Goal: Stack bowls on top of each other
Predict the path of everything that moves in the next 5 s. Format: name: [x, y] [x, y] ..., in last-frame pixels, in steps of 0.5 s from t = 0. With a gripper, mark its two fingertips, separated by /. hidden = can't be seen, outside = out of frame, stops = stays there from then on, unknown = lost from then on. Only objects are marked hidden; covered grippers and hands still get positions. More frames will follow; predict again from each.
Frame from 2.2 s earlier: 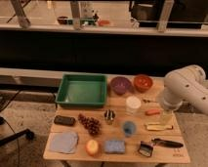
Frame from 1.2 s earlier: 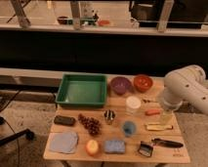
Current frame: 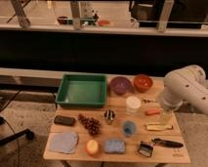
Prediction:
robot's right gripper: [162, 122]/[156, 98] [162, 122]/[156, 98] [161, 121]/[155, 97] [153, 114]/[149, 92] [147, 104]/[144, 84] [147, 104]/[143, 84] [141, 102]/[138, 82] [142, 98]/[139, 78] [144, 95]/[141, 76] [144, 95]/[142, 77] [144, 94]/[144, 77]

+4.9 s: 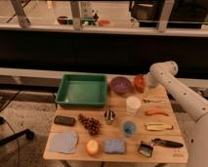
red bowl: [143, 83] [143, 83] [143, 83] [143, 83] [143, 83] [143, 83] [143, 81] [141, 76] [134, 73] [127, 72] [122, 72]
robot's right gripper: [144, 94]/[143, 77] [144, 95]/[144, 78] [142, 96]/[141, 79] [141, 96]/[140, 80] [144, 96]/[143, 83] [144, 91]/[144, 87] [143, 88]/[143, 84] [141, 84]/[141, 80] [135, 83]/[134, 79] [129, 82]/[128, 78] [123, 82]/[123, 78]

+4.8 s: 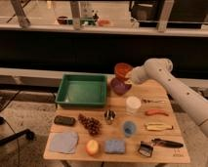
red bowl: [124, 72] [120, 73] [120, 75] [120, 75] [121, 76] [121, 76] [121, 76] [121, 76] [120, 86] stops
robot's right gripper: [125, 81]/[125, 78] [122, 83]/[121, 79] [120, 85]/[120, 81] [121, 86]/[120, 82] [120, 86]/[120, 82] [121, 85]/[120, 82] [121, 87]/[120, 80] [122, 92]/[120, 75] stops

